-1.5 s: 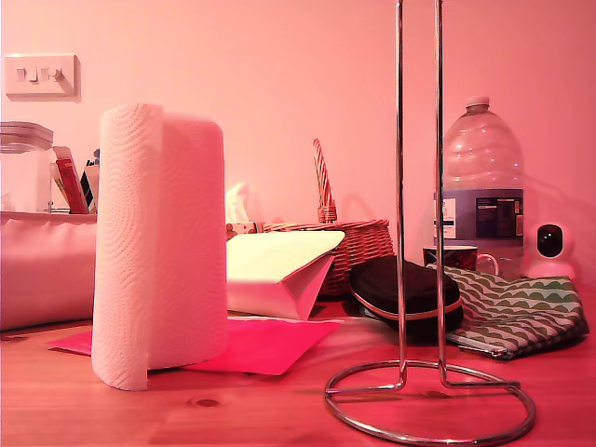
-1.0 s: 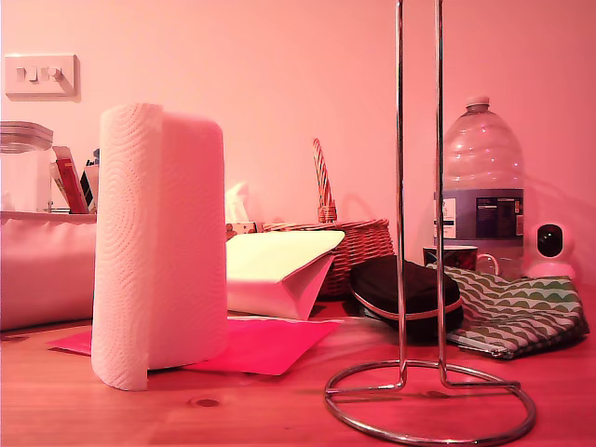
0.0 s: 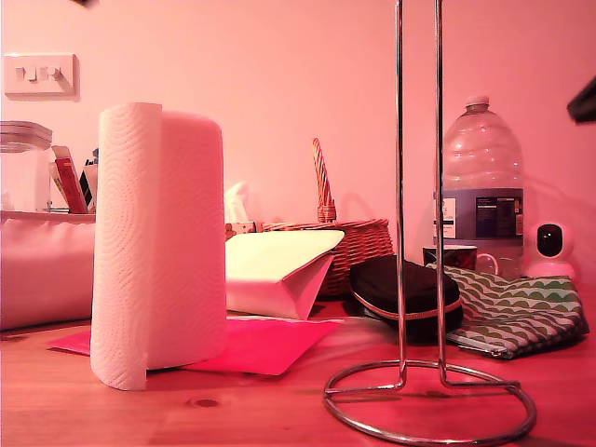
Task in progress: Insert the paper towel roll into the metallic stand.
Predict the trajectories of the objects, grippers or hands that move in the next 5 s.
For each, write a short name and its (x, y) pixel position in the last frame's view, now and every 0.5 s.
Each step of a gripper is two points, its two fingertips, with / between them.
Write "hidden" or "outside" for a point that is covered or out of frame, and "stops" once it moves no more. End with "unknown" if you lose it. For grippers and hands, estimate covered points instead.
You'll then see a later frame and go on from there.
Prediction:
white paper towel roll: (160, 243) (160, 243) (160, 243) (160, 243) (160, 241) (159, 241) (155, 238) (178, 199) (211, 126) (244, 47) (318, 17)
flat pink plastic pouch: (194, 345) (194, 345) (194, 345) (194, 345) (194, 345) (194, 345) (200, 340) stops
left gripper: (58, 5)/(93, 0) (78, 43)/(115, 33) (98, 80)/(137, 67) (116, 115)/(156, 97) (128, 135)/(163, 117) (131, 153)/(161, 136) (139, 159)/(152, 147) (161, 124)/(169, 115) outside outside outside
right gripper: (575, 118)/(569, 109) (572, 125)/(566, 115) (569, 131)/(564, 121) (567, 136)/(562, 126) (567, 136)/(562, 126) (567, 136)/(562, 126) (567, 136)/(562, 126) (567, 136)/(562, 126) (546, 159)/(540, 149) (519, 187)/(513, 179) (470, 243)/(464, 237)

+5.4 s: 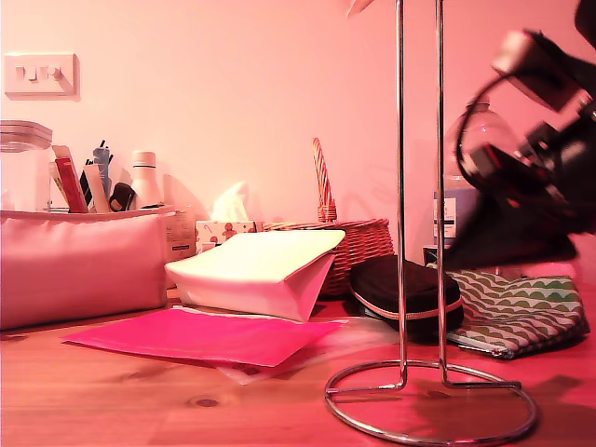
white paper towel roll: (354, 5) (360, 5) (368, 6) (376, 7) hidden hidden (359, 13) (346, 16) (334, 18) (331, 15) (329, 11)
metal paper towel stand: (426, 228) (426, 228) (427, 227) (428, 226) (417, 228) (418, 228) (416, 225) (398, 219) (395, 212) (400, 213) (405, 215)
right gripper: (444, 267)/(440, 262) (427, 262)/(423, 253) (427, 262)/(423, 253) (427, 262)/(423, 253) (428, 261)/(423, 251) (426, 256)/(421, 246) (424, 253)/(419, 244) (420, 249)/(416, 242) (419, 249)/(415, 243) outside outside

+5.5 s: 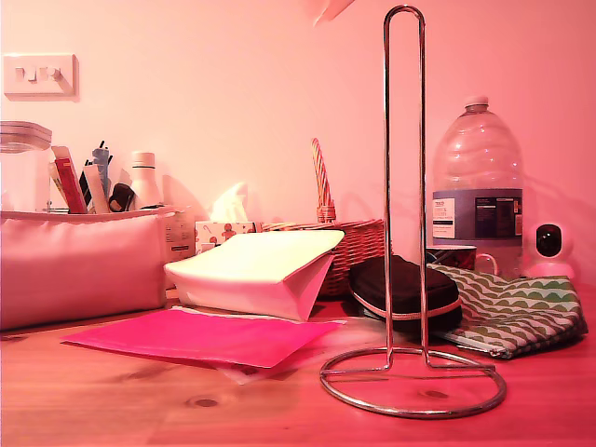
white paper towel roll: (328, 7) (321, 8) (321, 8) (325, 8) (332, 7) (348, 12) (367, 20) (372, 24) (343, 18) (368, 12) (382, 20)
metal paper towel stand: (410, 218) (412, 218) (412, 218) (412, 218) (412, 218) (412, 218) (413, 212) (411, 208) (420, 217) stops

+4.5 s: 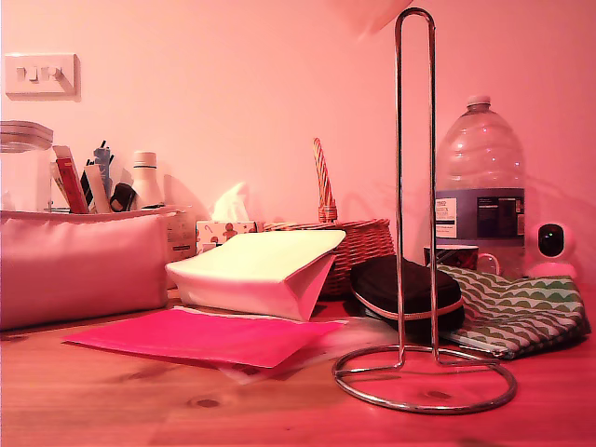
white paper towel roll: (368, 12) (382, 20) (375, 24) (358, 22) (355, 19) (370, 17) (383, 19) (395, 21) (400, 23) stops
metal paper towel stand: (420, 217) (422, 215) (426, 215) (427, 216) (428, 217) (431, 217) (438, 217) (445, 216) (452, 217) stops
right gripper: outside outside outside outside outside outside outside outside outside (502, 88)/(505, 85) (478, 132)/(478, 128)

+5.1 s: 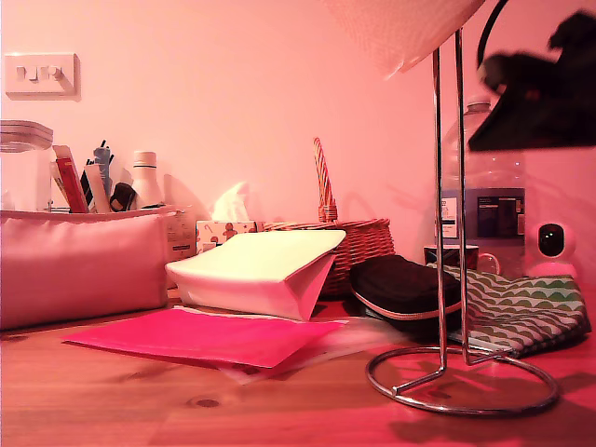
white paper towel roll: (401, 24) (401, 24) (386, 27) (387, 26) (385, 27) (386, 27) (386, 27) (386, 26) (376, 27) (357, 26) (346, 30)
metal paper towel stand: (455, 218) (455, 218) (431, 215) (432, 215) (429, 216) (429, 216) (430, 216) (429, 216) (416, 216) (390, 218) (374, 220)
right gripper: (470, 147)/(469, 142) (453, 172)/(451, 166) (434, 164)/(435, 159) (421, 157)/(423, 154) (408, 179)/(413, 177) (400, 163)/(410, 164) (414, 184)/(419, 183) (404, 174)/(409, 173) (392, 172)/(396, 172) (366, 170)/(370, 170) (350, 168)/(354, 168)

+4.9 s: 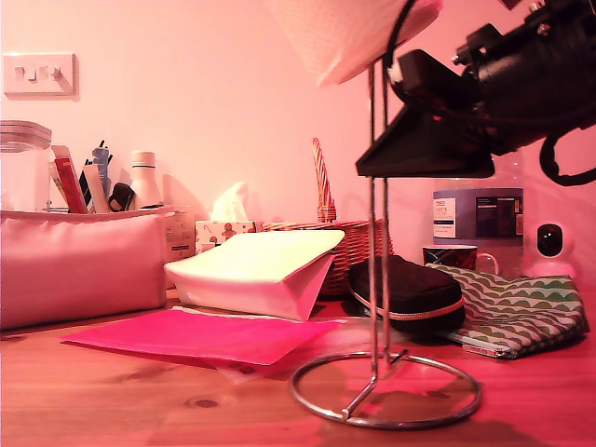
white paper towel roll: (351, 27) (326, 42) (325, 45) (338, 43) (353, 41) (366, 39) (369, 40) (372, 41) (378, 48) (387, 65) (397, 83)
metal paper towel stand: (382, 219) (342, 224) (339, 228) (353, 228) (369, 227) (382, 226) (383, 227) (383, 227) (386, 227) (393, 227) (399, 227)
right gripper: (358, 169)/(362, 169) (317, 164)/(323, 164) (308, 185)/(316, 183) (304, 186)/(318, 184) (299, 180)/(320, 179) (314, 165)/(340, 164) (414, 108)/(431, 106) (513, 52)/(523, 48) (573, 18)/(577, 14) outside outside

